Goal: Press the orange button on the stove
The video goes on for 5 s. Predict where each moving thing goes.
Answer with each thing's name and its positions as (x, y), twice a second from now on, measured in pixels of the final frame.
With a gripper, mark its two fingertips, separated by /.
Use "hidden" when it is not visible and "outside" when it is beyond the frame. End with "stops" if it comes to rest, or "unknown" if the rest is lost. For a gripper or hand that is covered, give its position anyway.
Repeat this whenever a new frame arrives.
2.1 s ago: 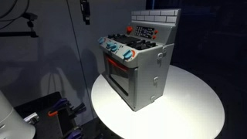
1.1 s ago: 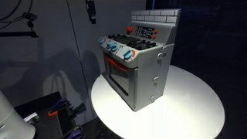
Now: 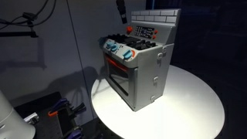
gripper: (125, 23)/(124, 22) (141, 24)/(140, 23) (145, 23)/(143, 21) (148, 27)/(146, 25) (152, 32)/(151, 29) (155, 32)/(153, 29) (154, 34)/(152, 31) (155, 36)/(153, 32) stops

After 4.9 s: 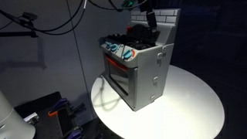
gripper: (155, 37)/(153, 33) (156, 37)/(155, 33) (157, 37)/(155, 34) (158, 37)/(156, 34) (158, 37)/(156, 34) (158, 37)/(156, 34) (154, 36)/(152, 33) (143, 31)/(141, 29) (131, 26)/(129, 27) (121, 16)/(118, 19) (114, 2)/(109, 5)

